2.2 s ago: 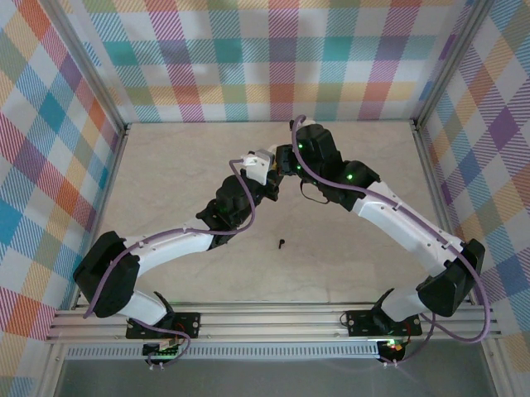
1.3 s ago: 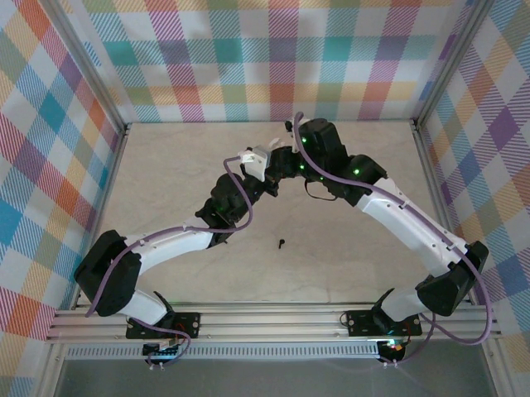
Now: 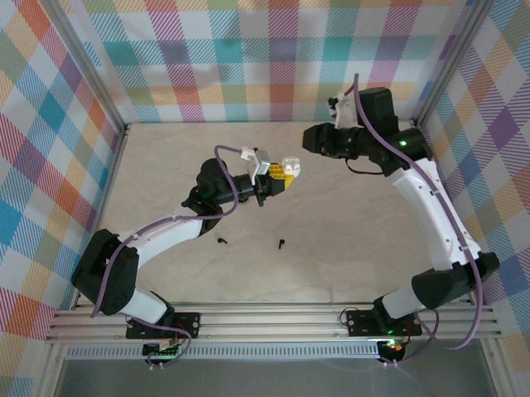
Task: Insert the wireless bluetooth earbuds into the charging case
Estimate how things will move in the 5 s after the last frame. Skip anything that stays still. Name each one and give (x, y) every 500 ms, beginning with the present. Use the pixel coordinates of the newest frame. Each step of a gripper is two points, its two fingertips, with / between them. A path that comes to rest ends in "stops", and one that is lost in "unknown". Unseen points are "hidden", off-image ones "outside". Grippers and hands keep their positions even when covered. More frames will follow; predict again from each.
white charging case: (291, 167) (296, 174) (299, 175) (284, 164) (283, 165) (284, 160) (285, 158) (288, 163) (288, 181) (291, 187) (294, 189)
robot's left gripper: (290, 173)/(292, 176) (295, 180)/(295, 183) (296, 176)/(297, 179) (283, 169)/(284, 171) (283, 170)/(283, 172) (285, 167)/(285, 168) (286, 165)/(287, 167) (275, 162)/(286, 172) (223, 171)/(248, 172) (199, 194)/(224, 186) (198, 197)/(224, 190)
robot's right gripper: (302, 141)/(310, 143) (285, 158)/(292, 160) (285, 161)/(292, 162) (294, 168)/(300, 167) (291, 168)/(294, 167) (289, 167)/(290, 166) (289, 166)/(290, 166) (290, 171)/(291, 171) (292, 182)/(293, 183) (295, 190)/(297, 191) (298, 190)/(306, 194)

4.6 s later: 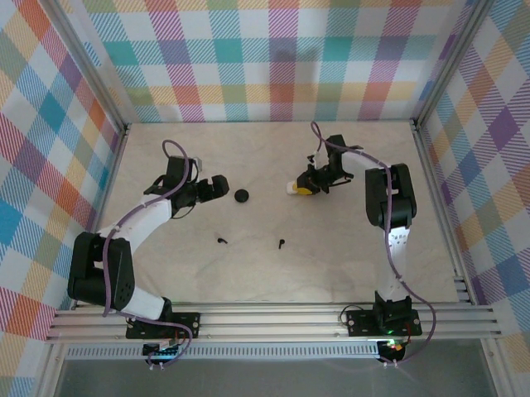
round black charging case: (242, 196) (242, 196) (242, 196) (242, 196) (248, 200) (257, 204) (258, 205) (259, 205) (259, 206) (260, 201) (266, 169)
robot's left gripper: (199, 194)/(224, 187) (197, 198)/(223, 191) (191, 201)/(217, 194) (194, 214)/(219, 203) (195, 216)/(219, 205) (197, 217)/(221, 206) (205, 218)/(227, 207) (208, 218)/(229, 208) (208, 219)/(229, 209) (208, 210)/(228, 201) (232, 173)/(250, 179)
robot's right gripper: (296, 189)/(298, 190) (300, 190)/(308, 194) (286, 181)/(297, 181) (239, 187)/(252, 180) (236, 197)/(248, 187) (242, 204)/(254, 195) (251, 192)/(267, 185) (253, 203)/(267, 194) (248, 211)/(262, 201) (254, 209)/(264, 205) (260, 159)/(272, 161)

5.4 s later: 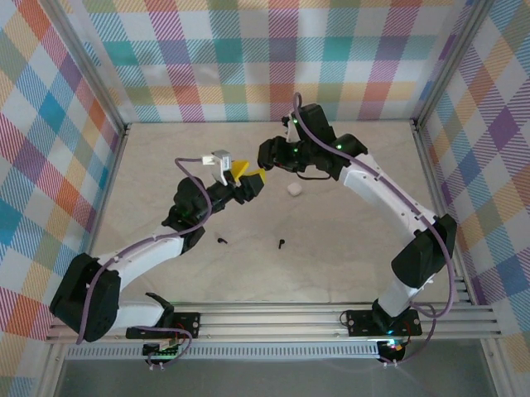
round black charging case: (267, 162) (268, 160) (269, 161) (270, 167) (270, 172) (271, 175) (268, 175) (270, 167) (272, 165) (272, 167) (268, 175)
robot's left gripper: (249, 163)/(264, 171) (264, 159)/(274, 165) (273, 159)/(274, 160) (261, 161)/(263, 163) (270, 172)/(270, 174) (271, 178)/(271, 180) (271, 176)/(271, 182) (262, 166)/(266, 173) (273, 168)/(274, 169) (272, 171)/(272, 172) (269, 176)/(269, 178)
robot's right gripper: (261, 155)/(271, 159) (264, 154)/(273, 159) (265, 150)/(278, 158) (281, 149)/(287, 145) (277, 170)/(279, 162) (275, 172)/(275, 169) (271, 172)/(271, 170) (275, 164)/(276, 162) (276, 162)/(276, 160) (275, 157)/(278, 154) (275, 161)/(281, 157)

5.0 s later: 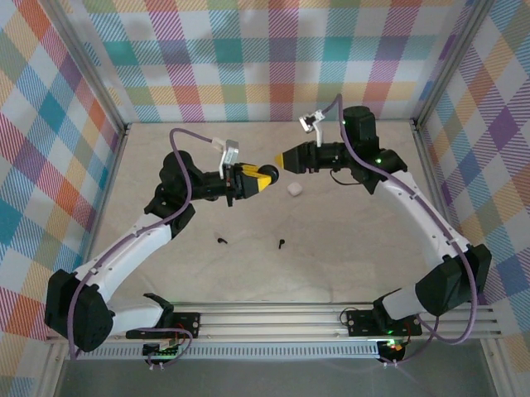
round black charging case: (268, 175) (269, 176) (269, 177) (268, 178) (266, 183) (259, 194) (254, 202) (251, 206) stops
robot's left gripper: (269, 176)/(269, 178) (269, 180)/(270, 182) (268, 183)/(269, 186) (267, 185)/(268, 187) (267, 183)/(267, 186) (258, 198)/(259, 200) (253, 207)/(255, 209) (250, 209)/(252, 211) stops
robot's right gripper: (275, 160)/(281, 157) (269, 174)/(271, 166) (265, 176)/(268, 168) (267, 163)/(272, 161) (281, 157)/(292, 156) (295, 223)/(308, 226) (285, 241)/(295, 242) (277, 238)/(286, 239) stops

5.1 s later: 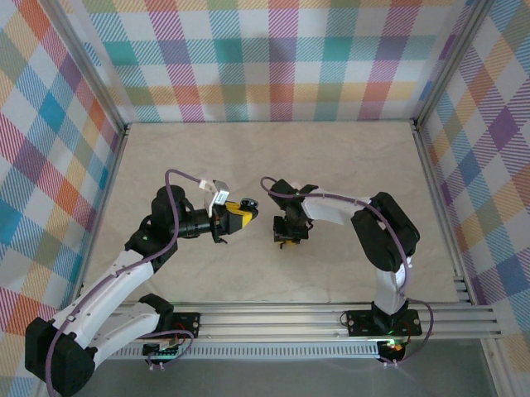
round black charging case: (248, 208) (249, 208) (251, 208) (258, 194) (262, 179) (262, 179) (263, 179) (263, 179) (263, 178) (257, 183) (249, 190)
black earbud: (282, 244) (282, 239) (282, 215) hidden hidden hidden hidden hidden hidden hidden hidden
robot's left gripper: (248, 211)/(249, 214) (248, 214)/(249, 217) (249, 211)/(251, 213) (257, 198)/(259, 201) (262, 183)/(265, 186) (264, 183)/(266, 186) (265, 184)/(267, 186) (265, 182)/(267, 185) (264, 181)/(267, 184) (264, 181)/(267, 183) (256, 180)/(259, 183)
robot's right gripper: (279, 241)/(286, 242) (280, 241)/(284, 241) (282, 210)/(286, 211) (292, 183)/(295, 183) (282, 170)/(285, 170) (275, 168)/(278, 168) (271, 169)/(273, 169) (270, 172)/(272, 171) (267, 176)/(270, 176) (260, 177)/(273, 176) (274, 167)/(289, 168)

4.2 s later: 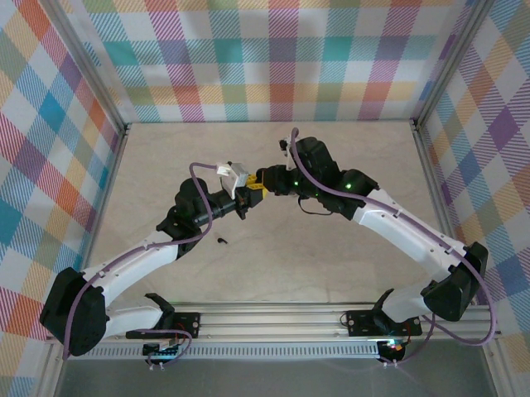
round black charging case: (263, 178) (254, 186) (245, 194) (212, 208) (191, 216) (186, 219) (185, 219) (207, 220) (228, 213) (240, 208) (245, 203)
black earbud: (222, 241) (222, 241) (222, 241) (222, 241) (222, 241) hidden hidden (245, 236) hidden hidden hidden
robot's left gripper: (264, 181)/(267, 184) (264, 180)/(266, 183) (247, 191)/(249, 193) (211, 212)/(214, 215) (190, 220)/(193, 222) (187, 222)/(191, 224) (187, 222)/(191, 224) (209, 223)/(212, 226) (229, 216)/(231, 219) (240, 211)/(242, 214) (251, 199)/(253, 202)
robot's right gripper: (265, 177)/(272, 176) (261, 176)/(277, 175) (279, 167)/(290, 170) (235, 209)/(244, 208) (210, 236)/(216, 230) (218, 244)/(223, 236) (220, 240)/(222, 236) (243, 232)/(245, 230) (272, 198)/(274, 197) (283, 172)/(285, 171) (266, 169)/(268, 167)

